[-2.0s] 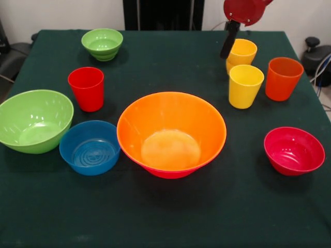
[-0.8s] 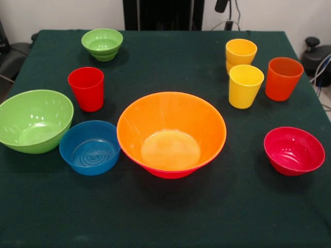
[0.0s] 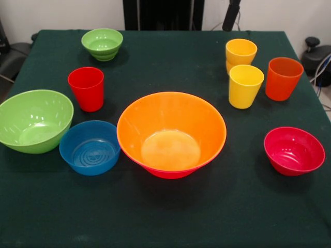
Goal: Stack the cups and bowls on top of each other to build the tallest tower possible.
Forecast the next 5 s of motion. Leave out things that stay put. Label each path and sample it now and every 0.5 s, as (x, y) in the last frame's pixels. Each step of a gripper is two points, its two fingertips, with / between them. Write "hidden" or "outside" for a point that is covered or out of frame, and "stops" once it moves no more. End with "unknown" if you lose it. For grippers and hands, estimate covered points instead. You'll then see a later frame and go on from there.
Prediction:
robot gripper: (227, 30)/(231, 16) (232, 40)/(234, 25) (226, 50)/(229, 34) (202, 54)/(209, 37) (188, 61)/(197, 44) (192, 68)/(199, 50) (215, 65)/(220, 47) (231, 68)/(233, 49) (234, 91)/(235, 72) (233, 102)/(233, 82) (237, 97)/(237, 77)

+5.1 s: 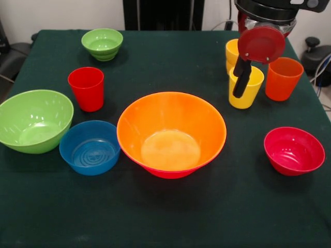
robot gripper: (237, 96)/(237, 75) (264, 85)/(260, 65) (281, 74)/(275, 55) (266, 70)/(263, 52) (249, 71)/(249, 53) (241, 76)/(241, 58) (233, 87)/(234, 68) (231, 98)/(232, 78) (234, 99)/(234, 80) (242, 86)/(242, 68) (244, 73)/(244, 55)

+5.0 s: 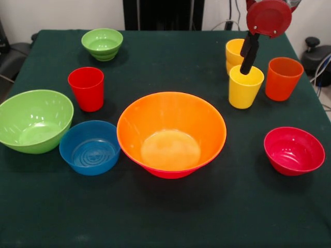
robot gripper: (244, 73)/(244, 55) (242, 75)/(242, 57) (241, 76)/(242, 58) (241, 77)/(241, 59) (240, 81)/(240, 63) (239, 94)/(238, 75) (240, 107)/(239, 88) (245, 104)/(243, 85) (256, 93)/(253, 74) (263, 86)/(260, 68) (252, 83)/(251, 65)

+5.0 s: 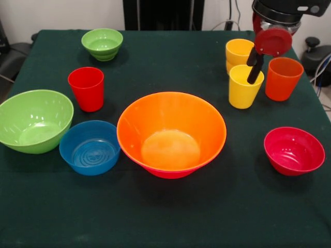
robot gripper: (251, 83)/(250, 65) (243, 79)/(243, 62) (240, 80)/(240, 63) (238, 86)/(239, 69) (240, 100)/(240, 82) (243, 112)/(242, 93) (244, 112)/(242, 94) (252, 99)/(250, 81) (262, 88)/(259, 71) (264, 87)/(261, 70) (260, 86)/(258, 69)

